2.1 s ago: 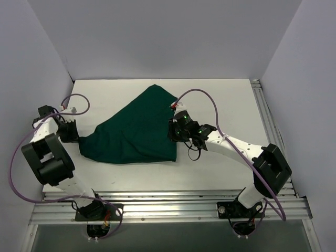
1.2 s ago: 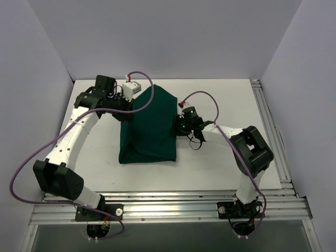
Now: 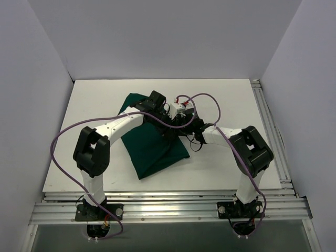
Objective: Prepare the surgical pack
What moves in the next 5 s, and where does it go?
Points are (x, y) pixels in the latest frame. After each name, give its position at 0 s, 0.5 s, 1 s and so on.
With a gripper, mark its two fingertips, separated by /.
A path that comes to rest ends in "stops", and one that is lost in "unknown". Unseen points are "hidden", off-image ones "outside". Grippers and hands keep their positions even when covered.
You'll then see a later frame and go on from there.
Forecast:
robot's left gripper: (171, 135)/(174, 139) (174, 129)/(178, 138) (142, 116)/(149, 123) (126, 134)/(134, 139) (126, 137)/(134, 142) (131, 140)/(138, 146) (131, 141)/(139, 147) (130, 134)/(139, 140) (125, 133)/(134, 139) (118, 136)/(127, 141) (118, 133)/(127, 139)
robot's right gripper: (168, 131)/(173, 131) (174, 125)/(182, 126) (168, 129)/(178, 128) (164, 137)/(174, 135) (165, 139)/(174, 137) (163, 141)/(170, 141) (169, 140)/(170, 140) (173, 137)/(176, 138) (173, 123)/(186, 122) (176, 132)/(181, 132) (178, 142)/(186, 142)

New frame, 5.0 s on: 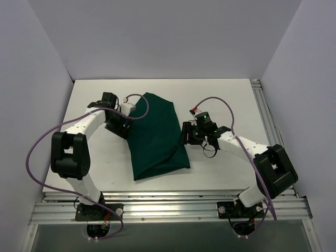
dark green surgical drape: (155, 137) (155, 137) (155, 135) (155, 135) (155, 135) (155, 135) (155, 135) (155, 135) (153, 127) (154, 138) (156, 151)
robot's left gripper: (118, 133)/(127, 138) (130, 132)/(132, 133) (132, 134)/(133, 135) (129, 124)/(130, 124) (127, 121)/(132, 123) (120, 114)/(128, 115) (127, 117)/(131, 117) (131, 117)/(131, 117) (129, 110)/(129, 110) (130, 124)/(130, 124) (136, 151)/(136, 151)
robot's right gripper: (179, 141)/(187, 141) (171, 116)/(172, 116) (172, 121)/(173, 121) (168, 110)/(169, 111) (169, 108)/(170, 108) (172, 101)/(176, 102) (171, 104)/(172, 104) (170, 103)/(171, 103) (173, 96)/(174, 96) (182, 112)/(183, 112) (183, 138)/(185, 138)

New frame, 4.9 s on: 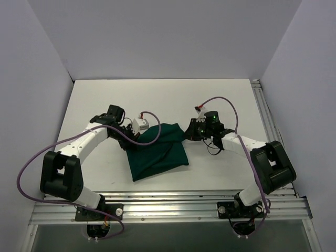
robot's left gripper: (137, 149)/(137, 149) (135, 153)/(135, 153) (135, 153)/(135, 153) (135, 153)/(135, 153) (134, 152)/(134, 152) (134, 151)/(134, 151) (134, 151)/(134, 151) (132, 146)/(135, 155) (126, 141)/(131, 150) (120, 142)/(129, 149) (123, 147)/(130, 151)
robot's right gripper: (182, 136)/(184, 136) (177, 120)/(190, 118) (157, 128)/(168, 127) (155, 136)/(157, 136) (153, 126)/(154, 126) (151, 121)/(154, 121) (152, 124)/(152, 123) (156, 131)/(157, 131) (165, 166)/(166, 166) (168, 166)/(179, 161) (176, 141)/(187, 141)

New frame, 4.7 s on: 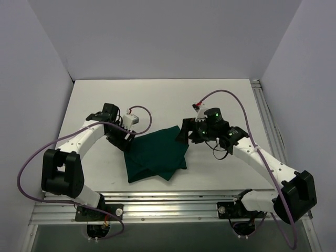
dark green surgical drape: (155, 153) (155, 152) (152, 142) (150, 137) stops
robot's left gripper: (120, 144)/(130, 150) (129, 149)/(129, 150) (126, 133)/(127, 133) (138, 129)/(144, 142) (162, 155)/(160, 171) (160, 155)/(160, 159) (160, 155)/(160, 155) (157, 149)/(156, 165) (166, 149)/(162, 160) (161, 151)/(159, 157) (154, 153)/(154, 153)
robot's right gripper: (176, 140)/(188, 137) (175, 145)/(179, 145) (169, 130)/(173, 131) (174, 128)/(182, 129) (178, 145)/(182, 147) (176, 146)/(178, 147) (175, 145)/(176, 146) stops

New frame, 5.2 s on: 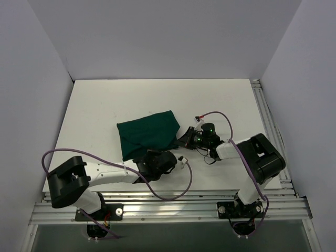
dark green surgical drape: (148, 135) (146, 135) (146, 137) (145, 138) (145, 139) (145, 139) (145, 139) (145, 138) (144, 138) (143, 137) (141, 136)
robot's left gripper: (153, 148)/(153, 148) (147, 156)/(147, 156) (152, 160)/(152, 160) (153, 168)/(153, 168) (155, 164)/(153, 176) (136, 142)/(141, 157) (131, 149)/(136, 163) (135, 151)/(137, 158) (136, 153)/(136, 153) (136, 150)/(136, 150) (135, 149)/(135, 149)
robot's right gripper: (175, 143)/(176, 143) (175, 142)/(176, 143) (175, 142)/(176, 142) (175, 141)/(176, 142) (177, 135)/(182, 137) (183, 134)/(189, 135) (159, 157)/(160, 157) (153, 157)/(154, 157) (148, 155)/(149, 155) (145, 152)/(146, 152) (141, 146)/(142, 147)

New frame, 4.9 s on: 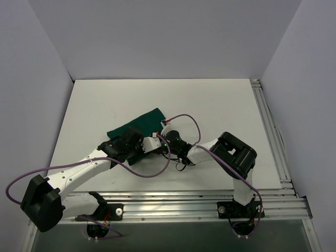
robot's left gripper: (135, 149)/(135, 149) (135, 148)/(135, 148) (135, 149)/(135, 149) (135, 146)/(138, 156) (142, 139)/(147, 152) (143, 144)/(143, 144) (142, 143)/(142, 143) (142, 146)/(142, 147) (142, 146)/(144, 158) (147, 141)/(149, 153) (138, 140)/(141, 145)
robot's right gripper: (141, 147)/(142, 147) (140, 144)/(141, 144) (147, 140)/(148, 140) (151, 137)/(152, 138) (151, 137)/(152, 138) (147, 137)/(148, 137) (150, 132)/(151, 133) (158, 138)/(159, 139) (175, 126)/(179, 128) (165, 129)/(171, 131) (165, 132)/(166, 133)

